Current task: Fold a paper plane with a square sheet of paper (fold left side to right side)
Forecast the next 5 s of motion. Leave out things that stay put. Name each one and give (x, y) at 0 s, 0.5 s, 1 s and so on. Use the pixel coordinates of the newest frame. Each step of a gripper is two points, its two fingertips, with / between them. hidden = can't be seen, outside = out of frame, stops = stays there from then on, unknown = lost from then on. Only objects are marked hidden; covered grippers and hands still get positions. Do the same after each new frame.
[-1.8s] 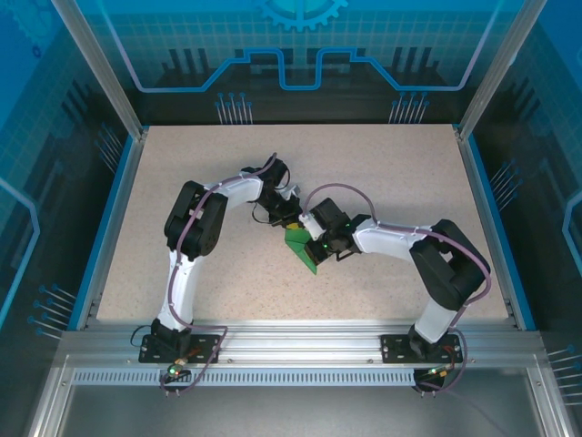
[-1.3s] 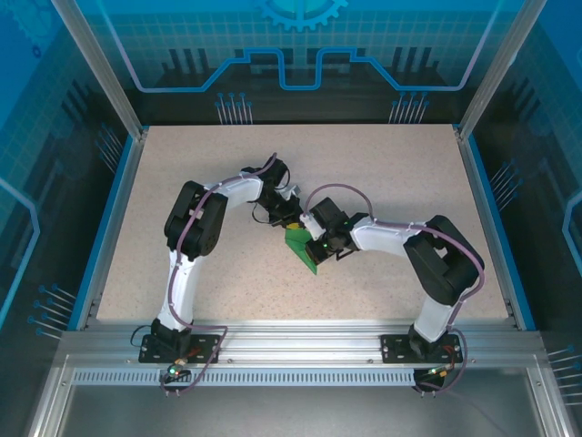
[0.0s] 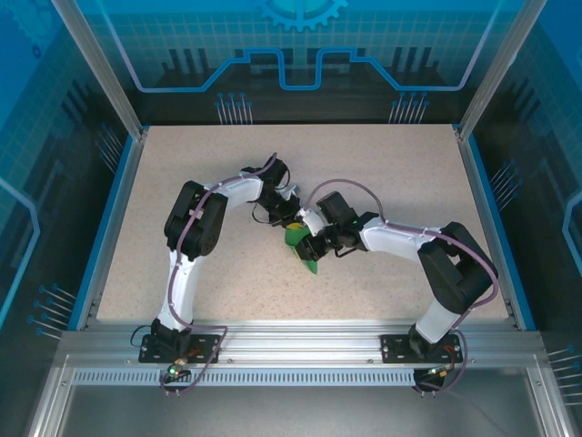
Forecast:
robot's left gripper: (301, 228)/(303, 227) (301, 228)/(303, 227) (302, 228)/(303, 228) (302, 229)/(304, 228) (302, 229)/(304, 228) (302, 229)/(304, 228) (302, 229)/(304, 228) (302, 228)/(306, 227) (286, 220)/(291, 218) (294, 240)/(296, 239) (301, 251)/(304, 250)
robot's right gripper: (297, 252)/(299, 251) (302, 251)/(302, 251) (310, 249)/(310, 249) (313, 249)/(313, 249) stops

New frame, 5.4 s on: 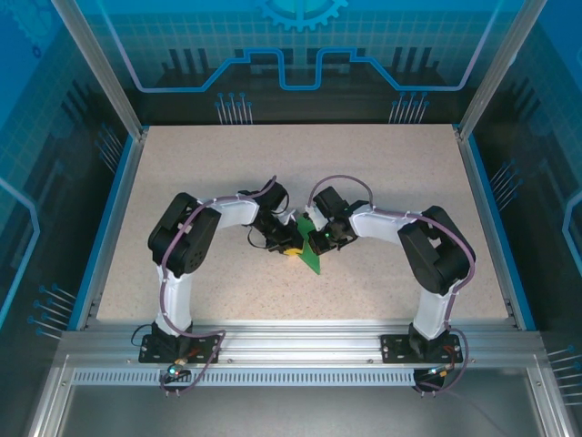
robot's right gripper: (314, 248)/(314, 248) (312, 249)/(315, 248) (317, 245)/(318, 245) (309, 266)/(309, 266) (306, 263)/(306, 263) (310, 265)/(310, 265) (316, 271)/(316, 271) (322, 276)/(322, 276) (326, 275)/(326, 275) (317, 266)/(317, 266) (318, 267)/(318, 267)

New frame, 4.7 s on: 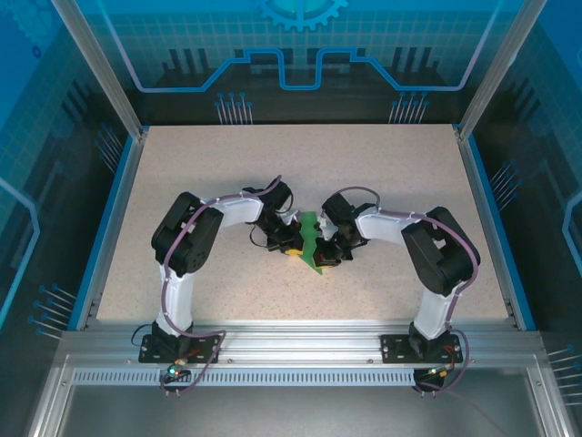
robot's left gripper: (300, 254)/(301, 254) (299, 253)/(299, 253) (305, 261)/(305, 261) (307, 262)/(307, 262) (305, 260)/(305, 260) (297, 255)/(297, 255) (289, 248)/(289, 248) (284, 245)/(284, 245) (268, 232)/(276, 231) (272, 243)/(285, 238) (283, 245)/(293, 240)
robot's right gripper: (317, 267)/(317, 267) (318, 267)/(318, 267) (318, 267)/(318, 267) (318, 267)/(318, 267) (318, 267)/(318, 267) (317, 267)/(317, 267) (317, 267)/(317, 267) (317, 266)/(317, 266) (314, 260)/(318, 260) (314, 239)/(325, 237) (313, 249)/(326, 244)

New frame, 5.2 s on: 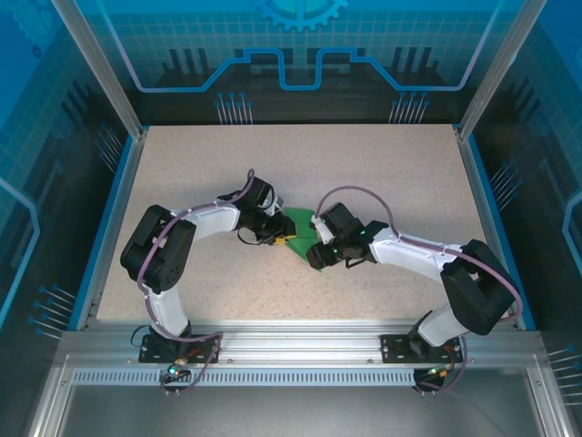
robot's left gripper: (289, 239)/(295, 236) (295, 232)/(297, 230) (297, 230)/(300, 228) (295, 232)/(301, 228) (278, 221)/(291, 214) (274, 238)/(282, 233) (287, 242)/(295, 238) (292, 240)/(300, 235) stops
robot's right gripper: (312, 258)/(325, 252) (305, 258)/(318, 249) (308, 260)/(319, 253) (312, 259)/(316, 256) (313, 260)/(315, 258) (313, 260)/(315, 259) (313, 260)/(315, 259) (313, 260)/(315, 259) (313, 260)/(315, 258) (310, 256)/(318, 253) (316, 235)/(324, 235)

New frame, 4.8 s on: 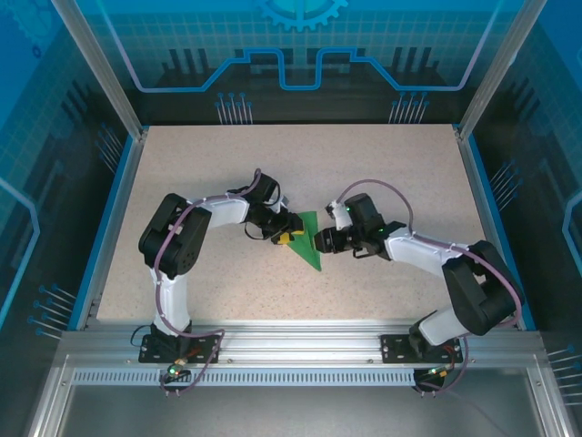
robot's left gripper: (293, 240)/(302, 234) (293, 240)/(303, 234) (293, 240)/(303, 234) (293, 240)/(303, 234) (293, 240)/(303, 234) (293, 240)/(303, 234) (293, 240)/(303, 234) (296, 233)/(301, 231) (307, 232)/(307, 231) stops
robot's right gripper: (315, 242)/(324, 240) (309, 235)/(316, 237) (308, 235)/(310, 236) (312, 237)/(312, 237) (316, 239)/(316, 239) stops

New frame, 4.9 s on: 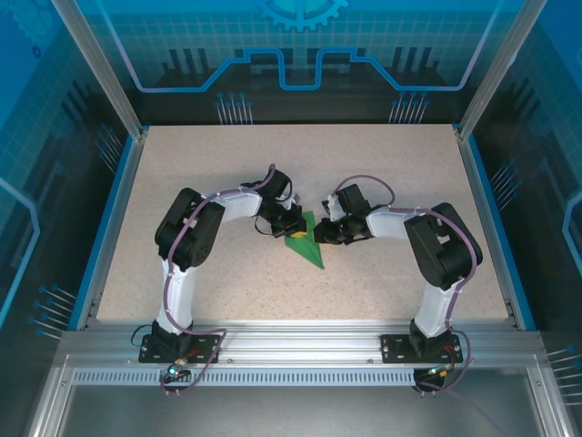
robot's right gripper: (315, 238)/(318, 239) (313, 236)/(315, 236) (312, 257)/(313, 257) (316, 261)/(317, 261) (317, 260)/(320, 260) (306, 252)/(309, 252) (310, 252)/(313, 252) (312, 253)/(315, 253) stops

